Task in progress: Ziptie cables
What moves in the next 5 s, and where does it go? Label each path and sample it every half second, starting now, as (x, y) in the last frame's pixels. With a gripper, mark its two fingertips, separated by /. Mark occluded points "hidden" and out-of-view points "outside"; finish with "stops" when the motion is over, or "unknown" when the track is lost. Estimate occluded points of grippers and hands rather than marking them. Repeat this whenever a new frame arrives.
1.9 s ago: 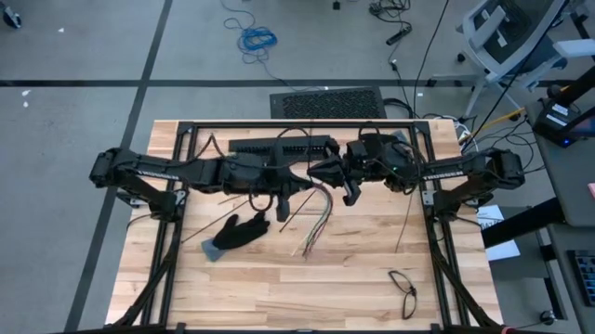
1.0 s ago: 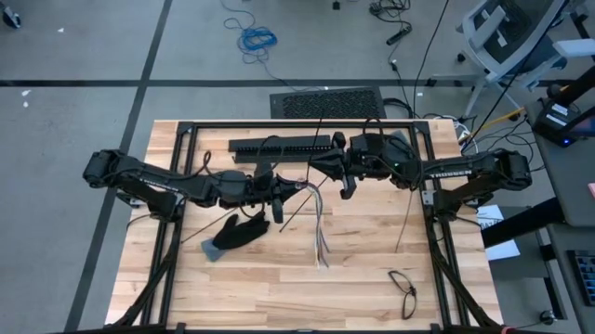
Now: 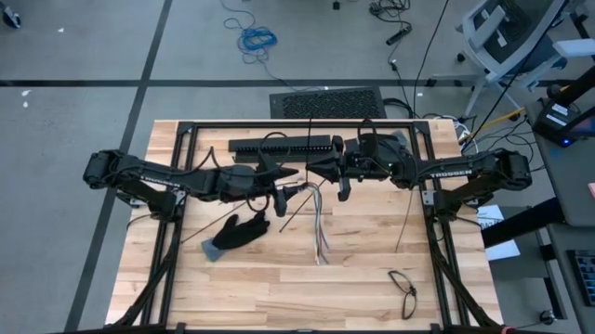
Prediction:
black zip tie: (309, 150) (301, 160) (293, 170) (289, 170) (286, 163) stops
black zip tie: (303, 204) (304, 204) (305, 205) (309, 205) (315, 204) (320, 203) (324, 203) stops
robot's left gripper: (299, 175)/(305, 190) (290, 178)/(298, 194) (285, 182)/(291, 199) (269, 210)/(277, 225) (259, 200)/(270, 213) (251, 192)/(263, 202) (264, 172)/(275, 180) (271, 174)/(274, 185) (274, 170)/(275, 181) (284, 185)/(284, 194) (281, 180)/(280, 186)
robot's right gripper: (307, 163)/(307, 163) (307, 174)/(307, 174) (293, 193)/(293, 193) (291, 180)/(291, 180) (281, 180)/(281, 180) (285, 171)/(285, 171) (284, 172)/(284, 172) (284, 166)/(284, 166) (284, 179)/(284, 179) stops

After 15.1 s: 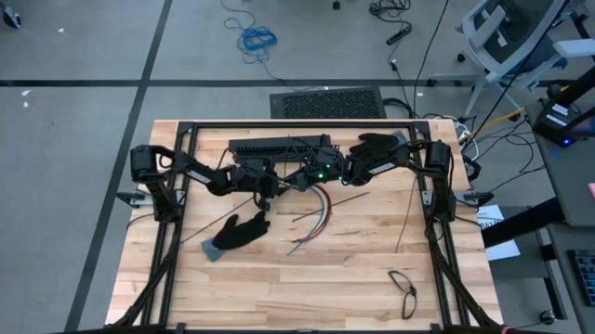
robot's left gripper: (287, 183)/(286, 190) (286, 186)/(286, 188) (288, 186)/(288, 188) (289, 184)/(289, 186) (289, 185)/(289, 185) (288, 188)/(288, 188) (288, 188)/(288, 188) (282, 171)/(282, 173) (280, 179)/(279, 186) (285, 181)/(284, 190) (287, 174)/(286, 184)

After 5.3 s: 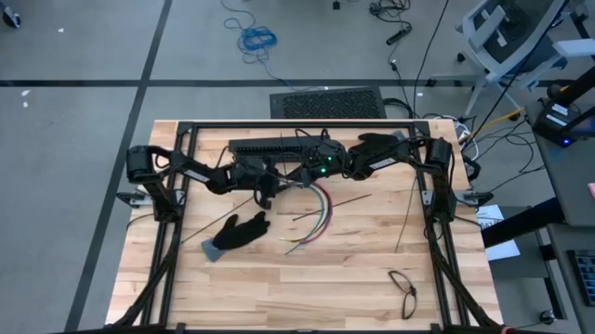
black zip tie: (284, 161) (284, 161) (284, 161) (285, 162) (287, 165) (286, 170) (280, 191) (277, 199) stops
robot's left gripper: (289, 179)/(288, 188) (289, 181)/(288, 189) (289, 182)/(287, 190) (290, 182)/(290, 185) (285, 171)/(285, 173) (282, 167)/(282, 168) (270, 189)/(270, 189) (258, 173)/(258, 173) (248, 169)/(248, 169) (245, 175)/(245, 175) (245, 173)/(245, 173)
robot's right gripper: (287, 175)/(287, 175) (287, 175)/(287, 175) (287, 175)/(287, 175) (287, 175)/(287, 175) (287, 175)/(287, 175) (285, 187)/(285, 187) (284, 202)/(284, 202) (289, 195)/(289, 194) (296, 186)/(300, 174) (305, 190)/(310, 180) (305, 192)/(311, 182)

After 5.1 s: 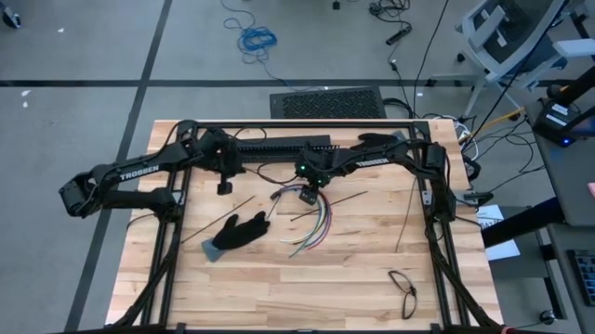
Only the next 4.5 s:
bundle of coloured wires: (310, 213) (309, 217) (308, 235) (307, 249) (308, 255) stops
black zip tie: (275, 203) (282, 211) (291, 231) (295, 247) (296, 255) stops
black zip tie: (329, 205) (329, 209) (328, 225) (328, 238) (329, 244) stops
black zip tie: (258, 173) (258, 175) (261, 186) (264, 195) (266, 201) stops
robot's left gripper: (245, 173)/(245, 173) (243, 173)/(243, 173) (242, 174)/(242, 174) (254, 190)/(254, 190) (254, 195)/(254, 195) (254, 195)/(254, 195) (265, 192)/(265, 194) (280, 202)/(277, 209) (268, 214)/(261, 220) (272, 226)/(266, 231)
robot's right gripper: (305, 193)/(311, 183) (310, 198)/(311, 197) (307, 215)/(308, 215) (307, 231)/(308, 231) (305, 235)/(308, 229) (300, 226)/(304, 215) (318, 171)/(324, 161) (335, 172)/(340, 166) (326, 199)/(332, 193) (311, 213)/(317, 209)

